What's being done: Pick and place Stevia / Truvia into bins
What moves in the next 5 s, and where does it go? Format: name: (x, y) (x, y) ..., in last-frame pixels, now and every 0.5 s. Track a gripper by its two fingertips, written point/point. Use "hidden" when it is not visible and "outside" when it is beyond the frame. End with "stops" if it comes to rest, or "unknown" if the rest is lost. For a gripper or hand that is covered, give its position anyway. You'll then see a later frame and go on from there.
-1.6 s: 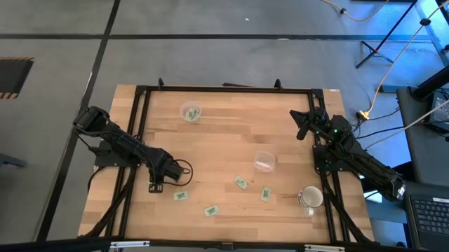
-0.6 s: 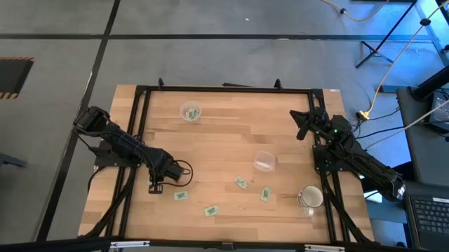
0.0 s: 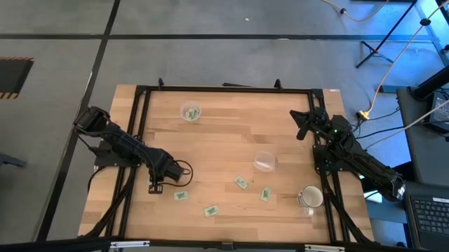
green sweetener packet: (156, 181) hidden hidden hidden hidden (187, 115) hidden (192, 113) stops
robot's left gripper: (157, 178)/(157, 179) (169, 179)/(169, 179) (193, 140)/(193, 140) (196, 109)/(196, 109) (192, 108)/(192, 108) (190, 106)/(191, 108) (200, 125)/(200, 128) (197, 173)/(196, 176) (189, 190)/(187, 195) stops

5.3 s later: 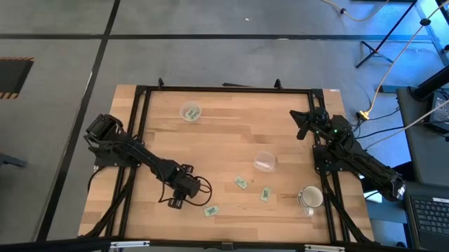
green sweetener packet: hidden hidden hidden hidden hidden hidden (188, 146) (187, 115) (188, 115) (188, 115) hidden
robot's left gripper: (188, 189)/(186, 195) (187, 190)/(186, 194) (186, 190)/(185, 194) (186, 190)/(185, 193) (185, 191)/(185, 192) (190, 181)/(190, 181) (192, 132)/(192, 132) (191, 104)/(191, 104) (190, 106)/(190, 107) (189, 104)/(191, 106) (205, 124)/(205, 128)

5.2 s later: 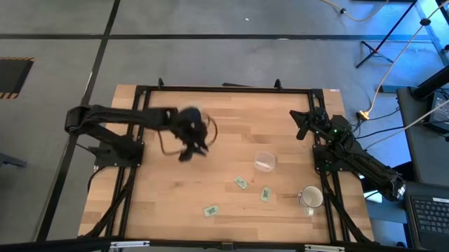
robot's left gripper: (208, 150)/(206, 154) (218, 185)/(215, 191) (219, 201)/(215, 207) (219, 203)/(216, 208) (218, 203)/(216, 208) (218, 206)/(216, 211) (217, 204)/(213, 208) (216, 204)/(214, 206) stops

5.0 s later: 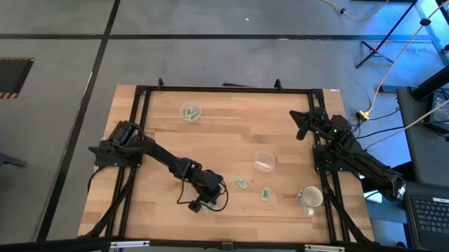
green sweetener packet: (209, 207) (203, 172) (201, 141) hidden hidden (191, 114) stops
robot's left gripper: (215, 204)/(214, 204) (208, 169)/(208, 169) (201, 116)/(201, 116) (194, 105)/(194, 105) (192, 108)/(192, 108) (190, 103)/(192, 106) (192, 99)/(193, 103) (188, 113)/(188, 118) (185, 123)/(185, 127) stops
robot's right gripper: (290, 112)/(290, 112) (290, 112)/(290, 112) (290, 112)/(290, 112) (290, 112)/(290, 112) (290, 112)/(290, 112) (290, 112)/(290, 112) (291, 115)/(291, 114) (275, 117)/(275, 117) (249, 159)/(249, 158) (264, 184)/(264, 184) (264, 191)/(265, 185)

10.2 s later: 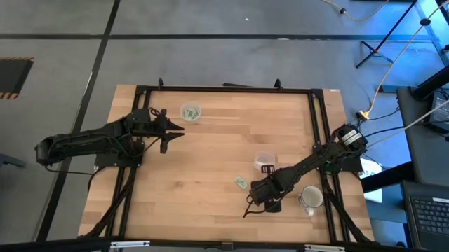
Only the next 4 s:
robot's left gripper: (184, 130)/(185, 134) (185, 129)/(185, 134) (185, 133)/(185, 138) (188, 137)/(187, 142) (188, 131)/(188, 136) (193, 134)/(192, 139) (194, 133)/(194, 138) stops
robot's right gripper: (264, 191)/(264, 191) (262, 190)/(262, 189) (239, 160)/(239, 159) (207, 136)/(207, 136) (201, 132)/(201, 132) stops

